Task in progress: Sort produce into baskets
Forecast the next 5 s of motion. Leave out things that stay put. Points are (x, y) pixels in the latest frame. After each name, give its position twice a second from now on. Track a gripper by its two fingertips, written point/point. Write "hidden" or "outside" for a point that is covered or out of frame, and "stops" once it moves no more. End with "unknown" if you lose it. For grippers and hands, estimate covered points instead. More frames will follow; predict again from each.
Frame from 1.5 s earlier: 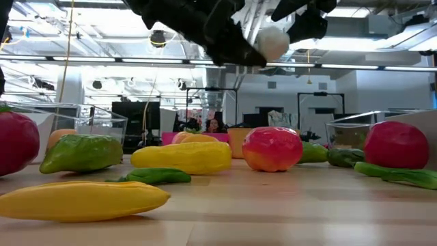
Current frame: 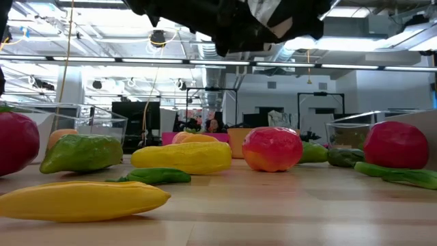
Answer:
white garlic bulb: (280, 25) (308, 50) (336, 76) (343, 96) (354, 128) (363, 147) stops
yellow-orange mango: (199, 146) (199, 146) (199, 146) (199, 146) (199, 146) (199, 146) (199, 146) (201, 145) (204, 139) (178, 118) (154, 98)
robot's left gripper: (271, 46)/(276, 40) (239, 55)/(242, 50) (217, 72)/(216, 69) (210, 79)/(205, 74) (210, 80)/(206, 75) (209, 100)/(205, 95) (205, 140)/(200, 141) (200, 164)/(193, 170) (205, 152)/(200, 156) (185, 124)/(175, 125) (143, 110)/(129, 109)
robot's right gripper: (268, 28)/(274, 43) (309, 64)/(317, 66) (343, 89)/(353, 86) (344, 94)/(354, 90) (343, 96)/(357, 90) (343, 96)/(357, 90) (343, 96)/(357, 91) (342, 96)/(356, 91) (335, 92)/(347, 90) (322, 87)/(334, 88) (316, 82)/(327, 85)

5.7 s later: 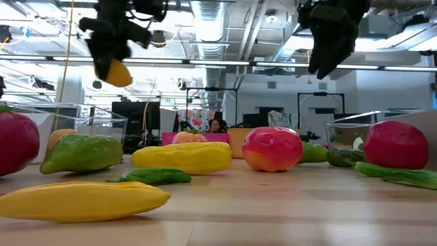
yellow-orange mango: (114, 72) (76, 92) (71, 110) hidden hidden hidden hidden hidden hidden hidden hidden
robot's left gripper: (109, 83)/(103, 81) (71, 100)/(65, 100) (61, 106)/(55, 108) (63, 106)/(54, 108) (63, 106)/(54, 109) (63, 106)/(54, 108) (64, 106)/(54, 109) (65, 106)/(56, 109) (67, 106)/(59, 109) (73, 107)/(66, 110) (73, 107)/(66, 110)
robot's right gripper: (309, 73)/(318, 79) (298, 65)/(308, 75) (297, 65)/(308, 74) (296, 62)/(306, 74) (290, 56)/(301, 70) (292, 53)/(301, 71) (285, 47)/(295, 67) (276, 46)/(281, 68) (268, 111)/(266, 116) (269, 124)/(266, 128) (268, 152)/(265, 152)

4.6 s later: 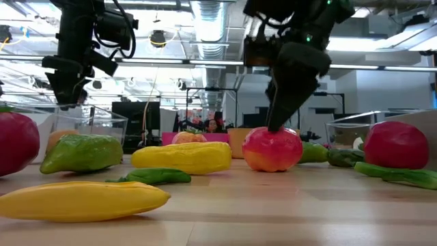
red and yellow pomegranate: (272, 149) (264, 149) (263, 149) (252, 128) (245, 117) (247, 123) (249, 129) hidden hidden hidden hidden
robot's left gripper: (73, 107)/(66, 110) (73, 107)/(66, 110) (73, 107)/(66, 110) (73, 107)/(66, 110) (75, 108)/(69, 111) (77, 108)/(70, 111) (76, 108)/(70, 111) (77, 108)/(71, 111) (77, 108)/(71, 111) (87, 99)/(85, 100) (89, 97)/(87, 92)
robot's right gripper: (271, 132)/(267, 135) (268, 152)/(265, 152) (262, 144)/(259, 145) (249, 114)/(247, 119) (240, 105)/(243, 104) (245, 108)/(253, 107) (242, 116)/(252, 115) (241, 126)/(251, 123) stops

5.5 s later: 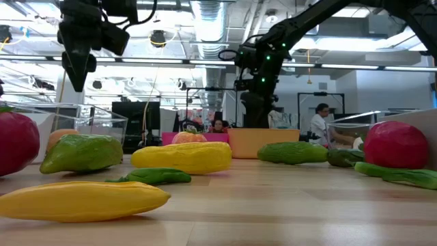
red tomato: (5, 143) (5, 143) (5, 143) (5, 143) (5, 143) (5, 143) (4, 143) (3, 143) (51, 127) (111, 107) (172, 86)
robot's left gripper: (79, 90)/(80, 76) (75, 69)/(66, 45) (41, 36)/outside (41, 68)/outside (17, 113)/outside (18, 119)/outside (13, 138)/outside (9, 137)/outside (20, 133)/outside (99, 88)/(75, 70) (173, 84)/(168, 76)
robot's right gripper: (247, 127)/(257, 123) (248, 122)/(258, 119) (248, 122)/(257, 120) (245, 121)/(253, 119) (245, 121)/(253, 119) (245, 121)/(253, 119) (245, 121)/(253, 119) (256, 104)/(262, 103) (264, 56)/(270, 61) (271, 49)/(273, 56) (275, 42)/(275, 52)

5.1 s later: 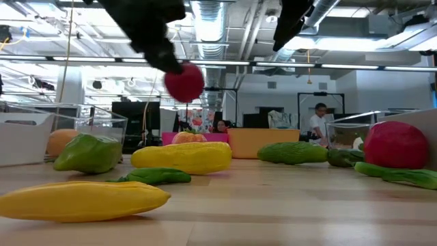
red tomato: (184, 82) (226, 71) (240, 94) (251, 112) hidden hidden hidden hidden hidden hidden hidden
robot's left gripper: (186, 79)/(183, 73) (222, 69)/(229, 66) (243, 96)/(252, 97) (245, 108)/(255, 111) (240, 113)/(251, 118) (228, 88)/(237, 91) (194, 45)/(199, 41) (164, 57)/(167, 50) (164, 64)/(165, 58) stops
robot's right gripper: (275, 40)/(275, 51) (275, 30)/(273, 44) (275, 26)/(272, 41) (275, 27)/(272, 41) (280, 32)/(277, 45) (295, 36)/(290, 50) (322, 24)/(313, 45) (365, 72)/(339, 82) (380, 103)/(346, 106) (387, 100)/(352, 108) (414, 130)/(371, 130)

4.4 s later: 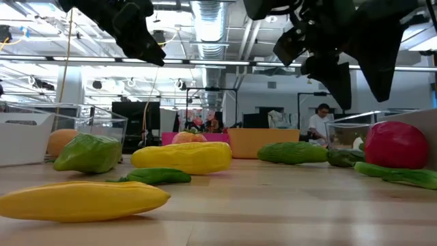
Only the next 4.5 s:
red tomato: (396, 146) (396, 146) (386, 146) (360, 125) (316, 99) (262, 94) (261, 120) (260, 126) (260, 132) hidden
robot's right gripper: (386, 101)/(351, 108) (413, 124)/(370, 125) (409, 145)/(370, 141) (403, 142)/(374, 139) (314, 90)/(308, 92) (254, 93)/(262, 90) (259, 123)/(269, 118) (258, 125)/(268, 121) (256, 126)/(268, 121) (259, 127)/(272, 121)

